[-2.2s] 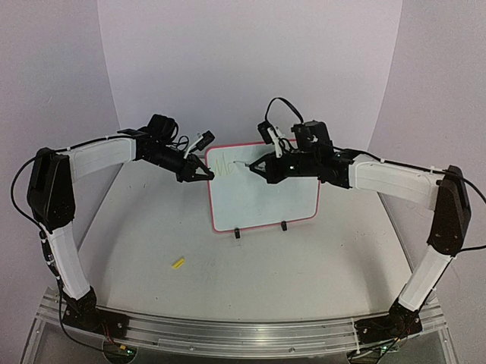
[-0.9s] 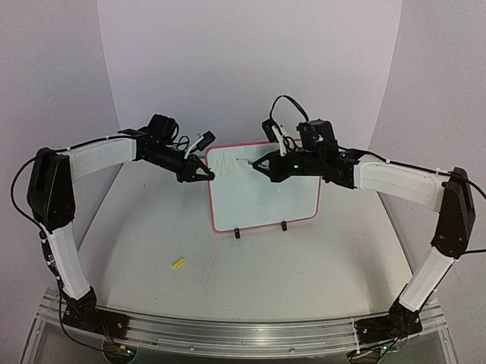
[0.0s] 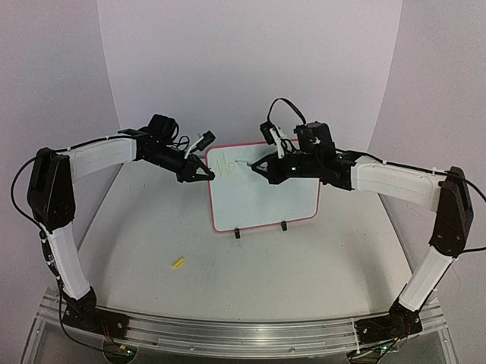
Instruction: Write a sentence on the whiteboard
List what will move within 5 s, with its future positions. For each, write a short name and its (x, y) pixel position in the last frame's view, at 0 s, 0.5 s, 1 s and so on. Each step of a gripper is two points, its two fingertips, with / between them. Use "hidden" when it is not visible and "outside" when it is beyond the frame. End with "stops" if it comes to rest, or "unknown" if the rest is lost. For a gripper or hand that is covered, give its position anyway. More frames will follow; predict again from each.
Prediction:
white marker pen: (251, 165) (254, 166) (256, 167) (258, 168) (259, 169) (260, 171) (262, 168) (264, 166) (260, 166) (260, 172) (262, 176)
right gripper: (251, 165)/(251, 168) (254, 166)/(254, 169) (256, 167)/(256, 170) (258, 168)/(258, 172) (260, 169)/(260, 173) (261, 171)/(261, 174) (263, 168)/(263, 172) (264, 166)/(264, 170) (261, 166)/(261, 170) (261, 172)/(261, 176) (263, 176)/(263, 180)

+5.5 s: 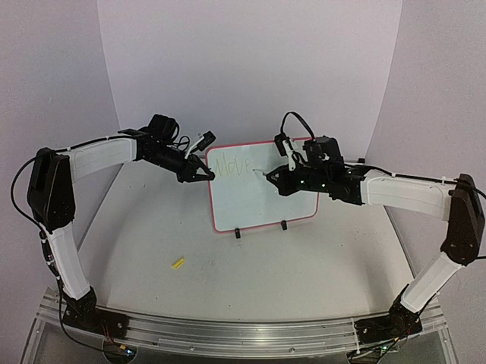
white marker pen: (265, 174) (270, 172) (278, 167) (276, 163) (276, 167) (278, 173) (279, 168) (280, 171) (281, 171) (282, 161) (286, 162)
right gripper: (267, 174)/(266, 178) (271, 173)/(271, 176) (279, 167)/(279, 171) (277, 164)/(277, 168) (277, 167)/(277, 170) (279, 173)/(278, 177) (280, 168)/(280, 171) (282, 172)/(281, 176) (283, 171)/(282, 175) (283, 161)/(282, 165) (287, 162)/(286, 166)

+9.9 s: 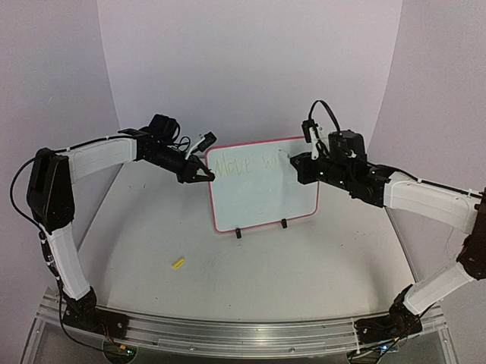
white marker pen: (289, 158) (289, 164) (288, 167) (290, 166) (293, 162) (293, 159) (290, 158) (289, 165) (291, 171) (294, 166) (297, 158)
right gripper: (291, 158)/(290, 162) (289, 164)/(289, 168) (289, 167)/(289, 170) (291, 166)/(290, 170) (295, 162)/(294, 166) (295, 158)/(294, 162) (291, 158)/(290, 162) (290, 165)/(289, 169) (292, 171)/(292, 175) (295, 166)/(294, 170) (298, 158)/(297, 162)

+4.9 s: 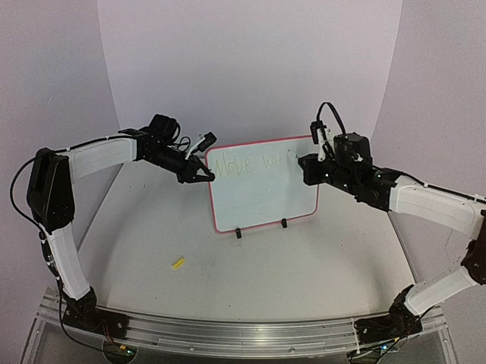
white marker pen: (298, 158) (294, 158) (294, 165) (294, 169) (295, 168) (296, 165) (298, 163) (298, 166) (298, 168) (298, 168) (306, 165)
right gripper: (298, 158)/(298, 162) (295, 158)/(294, 162) (294, 164)/(294, 168) (295, 168)/(294, 172) (296, 167)/(295, 171) (297, 165)/(296, 169) (298, 162)/(297, 166) (299, 165)/(297, 169) (299, 168)/(298, 171) (299, 168)/(298, 171) (308, 164)/(306, 168)

